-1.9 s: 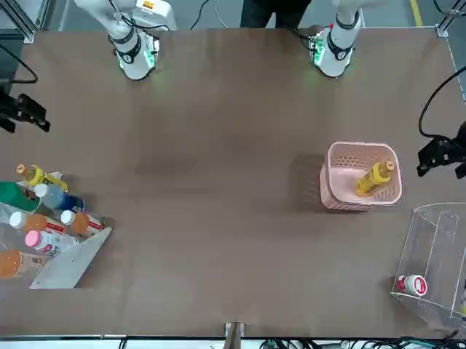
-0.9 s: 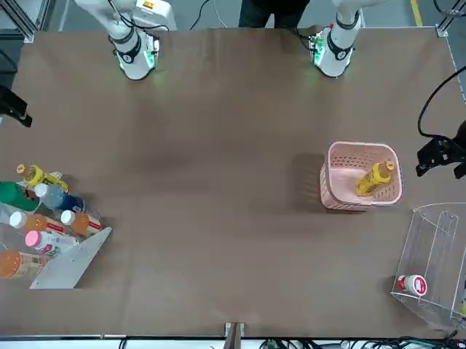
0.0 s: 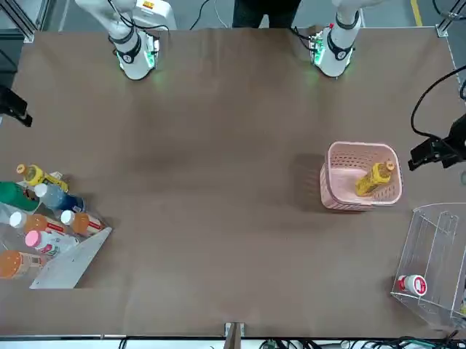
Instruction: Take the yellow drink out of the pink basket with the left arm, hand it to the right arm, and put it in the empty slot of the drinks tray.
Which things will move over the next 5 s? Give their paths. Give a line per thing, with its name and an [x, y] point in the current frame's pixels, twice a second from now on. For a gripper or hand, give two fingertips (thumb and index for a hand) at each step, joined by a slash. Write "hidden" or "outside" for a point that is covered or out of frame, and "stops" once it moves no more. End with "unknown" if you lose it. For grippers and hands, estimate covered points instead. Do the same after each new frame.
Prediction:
left gripper: [30, 126]/[0, 126] [34, 124]/[0, 124] [41, 122]/[5, 124] [38, 120]/[1, 122] [37, 116]/[1, 118] stops
right gripper: [411, 169]/[445, 167] [398, 188]/[428, 186] [391, 192]/[420, 190] [379, 196]/[405, 194] [379, 188]/[397, 192] [380, 179]/[389, 186] [381, 171]/[386, 179] [381, 170]/[385, 179] [380, 169]/[385, 178] stops

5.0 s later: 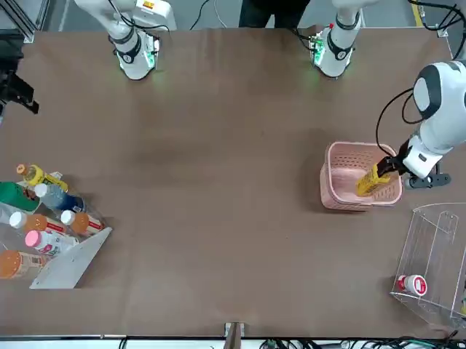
yellow drink bottle: [374, 180] [374, 180] [374, 180] [374, 180] [374, 179] [373, 179] [373, 179] [377, 183] [385, 182] [395, 180] [398, 175]
right gripper: [378, 168]/[383, 177] [376, 167]/[383, 176] [377, 166]/[384, 174] [376, 164]/[384, 173] [379, 164]/[384, 172] [380, 164]/[385, 172] [381, 164]/[385, 172] [386, 168]/[391, 175] [399, 165]/[404, 171] [414, 159]/[422, 164] [418, 153]/[428, 159]

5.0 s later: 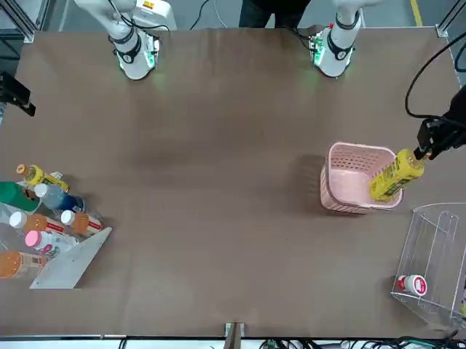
yellow drink bottle: [398, 175] [373, 177] [349, 175] [325, 173] [306, 174] [287, 176] [269, 177] [253, 179] [245, 187] [242, 196] [240, 194]
right gripper: [418, 153]/[428, 159] [390, 156]/[402, 161] [363, 156]/[374, 160] [336, 155]/[347, 159] [313, 157]/[323, 160] [290, 159]/[300, 161] [269, 161]/[278, 163] [250, 165]/[259, 167] [241, 175]/[250, 176] [239, 185]/[248, 185] [235, 182]/[244, 183]

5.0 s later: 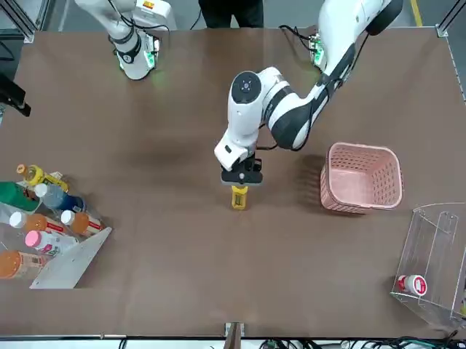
left gripper: [28, 116]/[0, 116] [29, 116]/[0, 116] [30, 116]/[0, 116] [30, 116]/[0, 116] [41, 115]/[7, 118] [90, 108]/[55, 114] [159, 132]/[130, 135] [221, 166]/[199, 167] [246, 177]/[227, 177] [247, 185]/[230, 183] [247, 192]/[230, 189]
right gripper: [235, 182]/[244, 183] [235, 184]/[244, 184] [235, 184]/[244, 185] [232, 185]/[247, 185] [233, 184]/[252, 184] [255, 175]/[284, 173] [313, 173]/[344, 174] [365, 174]/[398, 169] [402, 178]/[436, 166] [410, 179]/[443, 167] [415, 178]/[449, 171]
human hand: outside [184, 20]/[173, 45] [175, 20]/[152, 37] outside outside outside outside outside outside outside outside

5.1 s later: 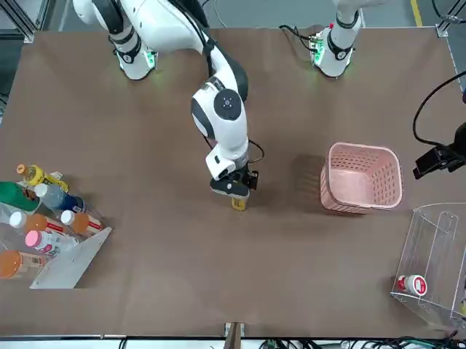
yellow drink bottle: [239, 194] [239, 194] [239, 194] [239, 194] [238, 194] [238, 194] [233, 192] [176, 177] [84, 160] hidden hidden
left gripper: [247, 193]/[230, 190] [245, 192]/[229, 188] [244, 193]/[229, 189] [244, 190]/[231, 186] [243, 188]/[232, 185] [241, 186]/[233, 184] [236, 181]/[227, 178] [171, 165]/[159, 162] [69, 148]/[55, 150] outside outside

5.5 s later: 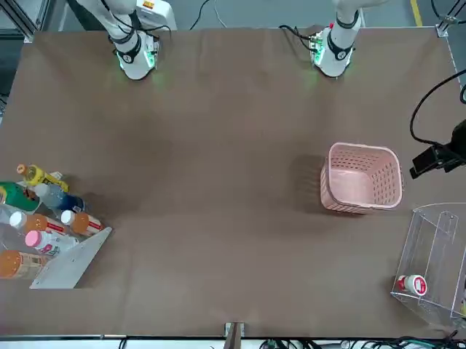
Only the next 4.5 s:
yellow drink bottle: hidden hidden hidden [1, 224] [1, 223] [1, 222] [1, 224] [0, 229] [0, 233] [0, 235]

